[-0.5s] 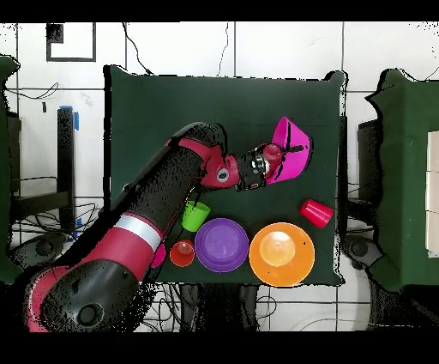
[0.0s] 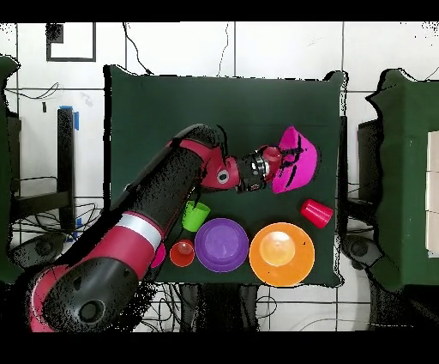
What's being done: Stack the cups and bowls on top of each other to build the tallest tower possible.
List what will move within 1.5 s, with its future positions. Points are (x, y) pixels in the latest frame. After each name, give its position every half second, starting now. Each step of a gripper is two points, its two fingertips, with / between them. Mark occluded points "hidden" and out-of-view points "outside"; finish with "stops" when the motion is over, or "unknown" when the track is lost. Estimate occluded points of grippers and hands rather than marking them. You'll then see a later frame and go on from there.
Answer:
large pink bowl: (295, 160) (351, 185) (333, 173) (321, 160)
pinkish-red cup: (317, 214) (307, 222) (310, 220) (313, 218)
gripper: (302, 163)/(306, 154) (303, 167)/(305, 158) (298, 165)/(300, 155) (291, 151)/(291, 141)

